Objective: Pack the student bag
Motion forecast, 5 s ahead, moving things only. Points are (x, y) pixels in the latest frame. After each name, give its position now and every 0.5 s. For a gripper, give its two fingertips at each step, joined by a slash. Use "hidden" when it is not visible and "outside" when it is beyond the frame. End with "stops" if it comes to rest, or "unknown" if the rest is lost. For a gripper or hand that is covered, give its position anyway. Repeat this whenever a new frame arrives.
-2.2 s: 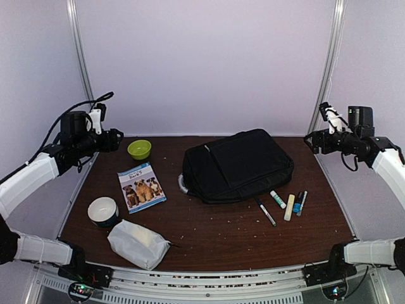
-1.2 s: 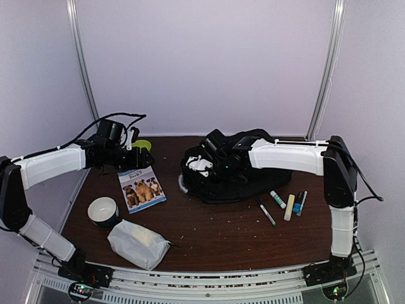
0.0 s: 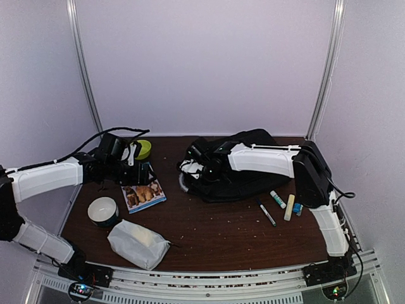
black backpack: (237, 166) (231, 164) (212, 170) (214, 176) (218, 175) stops
robot's left gripper: (140, 179)/(156, 178) (141, 183)/(156, 183) (131, 173)/(147, 176) (140, 166)/(153, 176) (134, 173)/(149, 178) (120, 181)/(137, 180) (113, 178)/(126, 172) (112, 181)/(123, 174) (117, 181)/(124, 176) (121, 178)/(127, 173) (124, 178)/(131, 172)
robot's right gripper: (200, 187)/(200, 186) (195, 167)/(195, 166) (185, 167)/(185, 167) (218, 187)/(217, 185) (229, 189)/(228, 176) (217, 190)/(219, 180) (193, 177)/(199, 172) (168, 186)/(175, 183) (158, 196)/(163, 195) stops

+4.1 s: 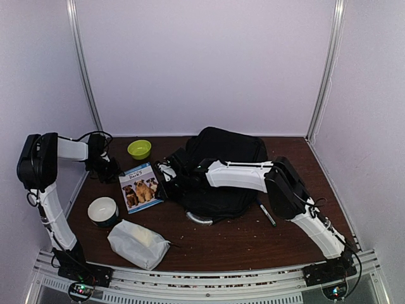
dog picture book: (142, 187) (143, 187) (147, 186) (152, 184) (147, 176) (147, 158) (170, 155) (181, 162) (182, 166) (183, 156) (180, 151)
robot's left gripper: (117, 181)/(124, 175) (121, 178)/(128, 173) (127, 178)/(132, 174) (136, 175)/(136, 174) (129, 163)/(129, 162) (129, 140)/(130, 140) (155, 131)/(155, 131) (168, 140)/(169, 140) (168, 142)/(169, 142) (165, 156)/(167, 160) (164, 163)/(165, 163)
robot's right gripper: (157, 196)/(161, 195) (158, 197)/(161, 196) (158, 195)/(160, 194) (158, 195)/(160, 194) (156, 190)/(162, 190) (176, 143)/(184, 141) (210, 138)/(217, 129) (208, 147)/(208, 137) (206, 160)/(205, 159) (208, 148)/(208, 148) (208, 144)/(208, 144)

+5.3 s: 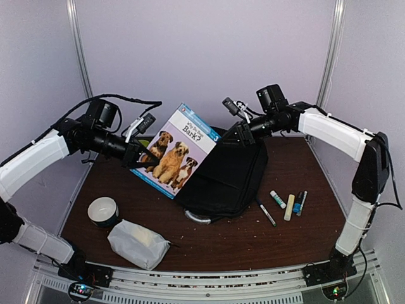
dog picture book: (176, 151) (140, 155) (134, 159) (131, 163) (136, 167) (157, 191) (185, 208) (207, 208) (212, 198) (207, 199) (208, 203)
robot's left gripper: (157, 161)/(158, 162) (130, 164)/(131, 164) (122, 176)/(123, 176) (120, 175)/(121, 175) (124, 177)/(125, 177) (138, 194)/(138, 195) (164, 221)/(164, 222) (193, 217)/(194, 217) (203, 202)/(203, 202) (191, 203)/(196, 200) (163, 213)/(170, 214)
robot's right gripper: (218, 145)/(220, 141) (219, 195)/(221, 183) (202, 211)/(203, 197) (203, 212)/(204, 197) (205, 193)/(205, 191) (213, 157)/(214, 156) (215, 155)/(216, 154) (219, 153)/(219, 152) (213, 168)/(214, 167) stops

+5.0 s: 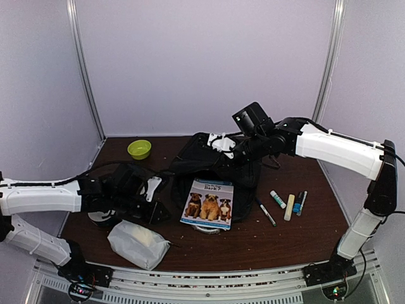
dog picture book: (208, 203) (211, 203) (214, 196) (217, 188) (219, 181) (220, 178) hidden hidden hidden hidden hidden
robot's left gripper: (166, 215)/(171, 217) (192, 228)/(193, 228) (203, 215)/(203, 215) (205, 204)/(206, 204) (209, 197)/(209, 197) (204, 197)/(206, 200) (177, 202)/(183, 208) (126, 209)/(138, 212) (111, 218)/(122, 219) (118, 216)/(129, 217) (128, 221)/(130, 221)
robot's right gripper: (214, 168)/(215, 167) (214, 169)/(214, 168) (214, 171)/(214, 170) (213, 174)/(214, 173) (214, 174)/(214, 173) (214, 174)/(215, 173) (215, 183)/(215, 182) (215, 201)/(215, 191) (223, 191)/(220, 175) (225, 192)/(222, 176) (224, 193)/(221, 178)

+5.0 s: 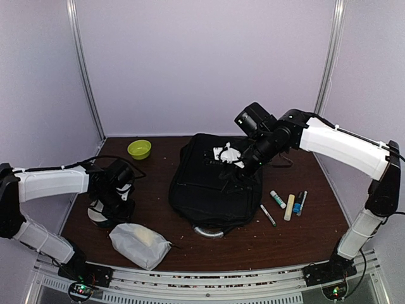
white zippered pouch: (140, 246) (145, 235) (148, 227) (149, 224) (151, 220) (152, 218) (154, 215) (191, 223) (243, 239) (247, 241) (248, 243)
robot's left gripper: (129, 221)/(130, 221) (142, 204)/(143, 204) (148, 197)/(148, 198) (147, 193)/(147, 193) (142, 188)/(143, 188) (141, 187)/(141, 186) (136, 186)/(143, 185) (124, 176)/(137, 177) (134, 182)/(147, 184) (138, 181)/(151, 182) (143, 182)/(156, 184)
robot's right gripper: (223, 194)/(221, 178) (201, 189)/(205, 176) (178, 209)/(188, 202) (161, 202)/(172, 198) (154, 202)/(164, 199) (154, 204)/(161, 201) (158, 205)/(158, 205) (186, 209)/(186, 209) (243, 230)/(243, 229) (247, 245)/(243, 231) (248, 245)/(244, 221)

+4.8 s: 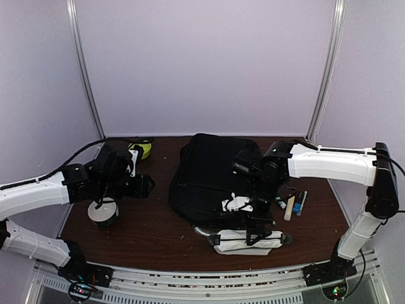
black backpack: (216, 184) (216, 184) (216, 184) (216, 184) (216, 184) (216, 184) (216, 184) (217, 183) (218, 179) (217, 174) (217, 171)
dog picture book: hidden hidden hidden hidden hidden hidden hidden hidden (221, 174) (219, 170) (218, 166)
white zippered pouch: (248, 242) (249, 245) (259, 234) (268, 222) (279, 209) (282, 207) (282, 205) (281, 200) (282, 181) (269, 183) (249, 190)
robot's left gripper: (141, 182)/(154, 183) (148, 185)/(160, 188) (158, 183)/(169, 188) (171, 186)/(179, 195) (197, 207)/(199, 219) (207, 210)/(207, 222) (206, 214)/(206, 226) (205, 213)/(205, 214) (208, 186)/(208, 187) (211, 161)/(211, 162) (212, 148)/(213, 149)
robot's right gripper: (249, 245)/(243, 222) (245, 252)/(240, 228) (246, 259)/(240, 231) (244, 242)/(243, 234) (275, 206)/(275, 205) (282, 202)/(282, 200) (281, 202)/(281, 201) (279, 197)/(280, 196) (281, 177)/(281, 175) (271, 176)/(272, 175) (242, 189)/(242, 187)

